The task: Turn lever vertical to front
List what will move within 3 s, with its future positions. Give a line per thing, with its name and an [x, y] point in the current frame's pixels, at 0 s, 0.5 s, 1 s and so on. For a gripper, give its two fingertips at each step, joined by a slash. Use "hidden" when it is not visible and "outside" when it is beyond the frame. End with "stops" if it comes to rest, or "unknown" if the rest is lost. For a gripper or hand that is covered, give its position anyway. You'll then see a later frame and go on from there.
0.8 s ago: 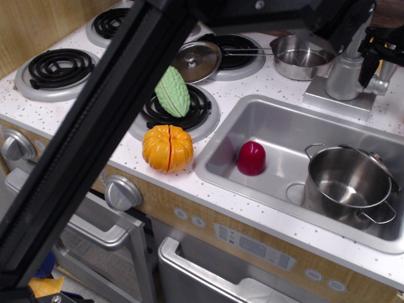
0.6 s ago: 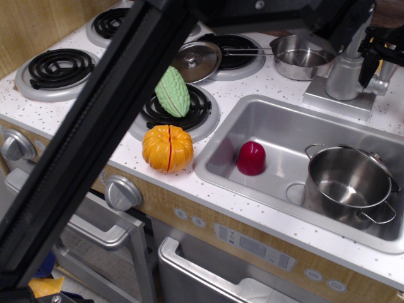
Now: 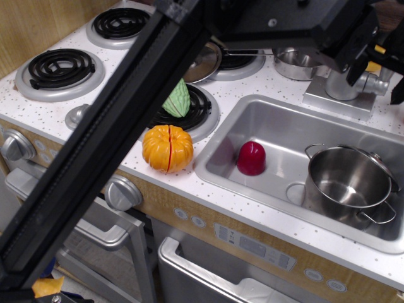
black gripper: [350, 86]/[391, 104] [355, 81]/[396, 98] outside outside outside outside [371, 85]/[393, 91]

